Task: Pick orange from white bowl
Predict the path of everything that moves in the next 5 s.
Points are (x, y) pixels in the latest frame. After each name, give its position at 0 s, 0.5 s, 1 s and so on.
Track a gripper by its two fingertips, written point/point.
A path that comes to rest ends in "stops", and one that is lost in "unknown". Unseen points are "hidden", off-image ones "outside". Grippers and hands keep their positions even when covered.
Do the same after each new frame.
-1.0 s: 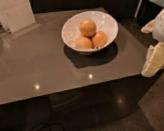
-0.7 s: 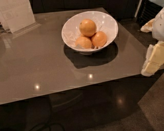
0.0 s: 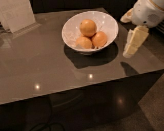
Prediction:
orange: (88, 28) (88, 28) (88, 28) (88, 28) (88, 28) (88, 28) (88, 28) (88, 27) (87, 28) (87, 26) (89, 22)
robot gripper: (126, 56)/(121, 20) (115, 48)/(110, 17) (111, 46)/(106, 16) (104, 42)/(98, 15) (91, 38)/(86, 13) (90, 39)/(85, 15) (89, 40)/(85, 18) (88, 41)/(85, 20) (87, 40)/(85, 21) (86, 37)/(84, 20) (88, 32)/(86, 15)

